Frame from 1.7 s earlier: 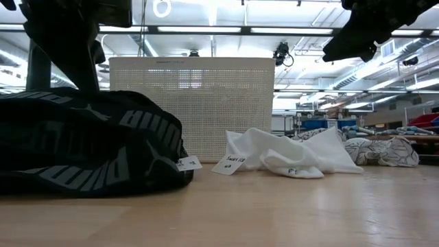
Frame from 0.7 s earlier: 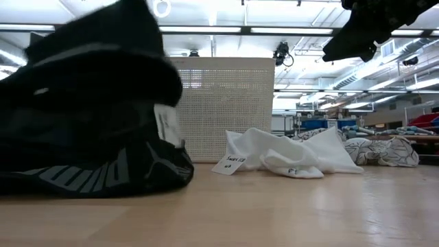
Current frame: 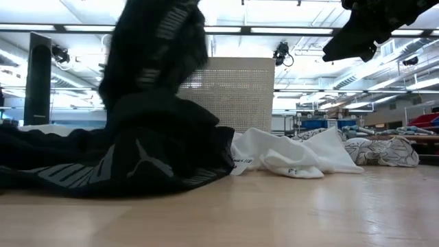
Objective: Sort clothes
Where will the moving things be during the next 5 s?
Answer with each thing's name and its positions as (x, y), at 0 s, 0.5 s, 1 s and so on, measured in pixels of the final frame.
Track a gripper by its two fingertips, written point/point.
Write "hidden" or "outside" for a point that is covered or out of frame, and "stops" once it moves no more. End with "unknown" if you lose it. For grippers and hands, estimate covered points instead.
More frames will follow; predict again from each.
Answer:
black Puma underwear: (155, 48) (171, 27) (184, 31) (195, 51) hidden hidden hidden hidden hidden hidden hidden
robot's left gripper: outside outside outside outside (197, 52)/(197, 52) (194, 84)/(195, 84) (189, 75)/(195, 74) (187, 30)/(187, 23) (150, 9)/outside (118, 39)/(113, 27) (101, 96)/(95, 91)
robot's right gripper: (323, 53)/(323, 60) (323, 53)/(323, 60) (324, 53)/(323, 60) (323, 53)/(323, 60) (324, 55)/(324, 62) (325, 54)/(324, 62) (324, 54)/(324, 62) (308, 38)/(307, 47) (266, 43)/(264, 54) (210, 54)/(210, 63) (170, 88)/(174, 94)

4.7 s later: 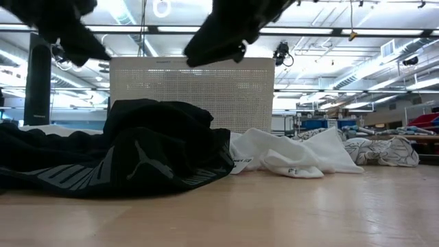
black Puma underwear: (122, 152) (122, 152) (122, 153) (124, 147) (131, 117) (158, 84) (214, 44) (214, 12) (233, 31) (221, 56) hidden
white sock with tag: (270, 154) (270, 154) (270, 154) (270, 154) (271, 154) (275, 154) (284, 155) stops
robot's left gripper: (111, 61)/(105, 52) (101, 106)/(95, 102) (109, 98)/(102, 94) (111, 93)/(103, 89) stops
robot's right gripper: (188, 56)/(190, 65) (170, 95)/(175, 102) (168, 116)/(173, 120) (173, 107)/(173, 107) (188, 10)/(188, 10) outside outside outside outside outside (207, 56)/(207, 56)

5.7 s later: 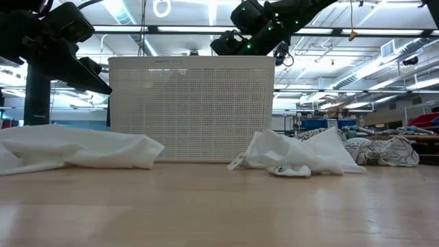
white sock: (324, 152) (324, 152) (324, 152) (324, 152) (324, 152) (324, 150) (319, 136) (315, 121) (295, 99) (253, 64) (211, 29)
robot's right gripper: (211, 89)/(213, 91) (213, 52)/(220, 59) (260, 38)/(265, 46) (309, 81)/(314, 86) (327, 120)/(335, 125) (332, 129)/(340, 134) (316, 144)/(320, 147) (303, 118)/(303, 118) (291, 40)/(291, 40) outside outside

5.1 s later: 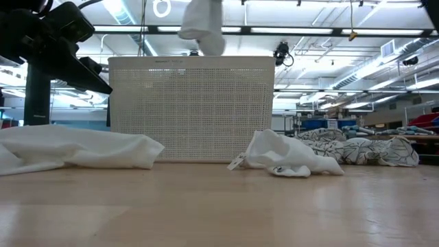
white sock with tag: (285, 155) (285, 155) (285, 155) (285, 155) (285, 155) (285, 155) (285, 155) (285, 155) (285, 155) (276, 148) (251, 131)
robot's right gripper: outside (182, 28)/(183, 29) (176, 105)/(178, 106) (180, 73)/(187, 81) (204, 26)/(211, 38) (232, 20)/(237, 28) (256, 3)/(261, 10) (289, 21)/(294, 22) (284, 69)/(289, 78) (271, 125)/(280, 133) (251, 158)/(257, 162)

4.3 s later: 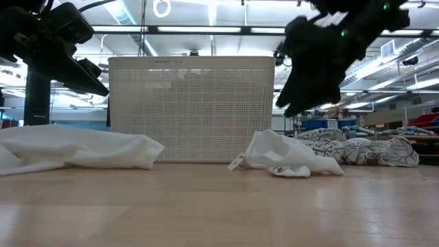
white sock with tag: (285, 155) (261, 138) (237, 120) (209, 66) (198, 35) (202, 40) hidden hidden hidden hidden hidden
robot's left gripper: (107, 94)/(98, 90) (107, 94)/(98, 90) (107, 94)/(98, 89) (108, 94)/(99, 89) (108, 94)/(99, 89) (112, 88)/(103, 83) (122, 66)/(115, 57) (125, 60)/(118, 50) (119, 71)/(111, 62) (87, 115)/(79, 107) (64, 140)/(56, 135)
robot's right gripper: (278, 106)/(285, 115) (259, 155)/(269, 161) (226, 112)/(226, 112) (191, 17)/(191, 17) outside outside (195, 43)/(196, 45) (209, 34)/(215, 41) (242, 37)/(245, 45) (258, 10)/(261, 19) (309, 5)/(311, 15)

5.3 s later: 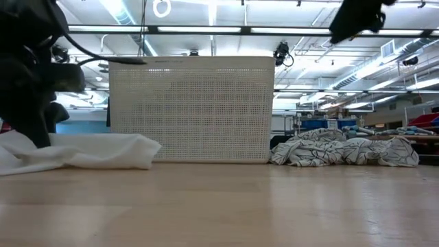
large white cloth: (71, 152) (71, 145) (121, 80) (166, 29) (175, 59) hidden hidden hidden hidden hidden hidden
robot's left gripper: (57, 155)/(49, 153) (73, 128)/(73, 128) (135, 14)/(135, 14) outside (176, 23)/(176, 23) (166, 46)/(170, 46) (162, 40)/(168, 39) (152, 17)/(153, 8) (139, 36)/(136, 23) (134, 59)/(131, 47) (140, 56)/(136, 43)
robot's right gripper: (330, 32)/(331, 43) (310, 81)/(313, 89) (323, 122)/(325, 125) (321, 126)/(324, 129) (321, 126)/(324, 129) (322, 127)/(325, 129) (323, 129)/(326, 130) (326, 132)/(328, 135) (317, 123)/(323, 125) (312, 98)/(329, 97) (317, 116)/(332, 112)

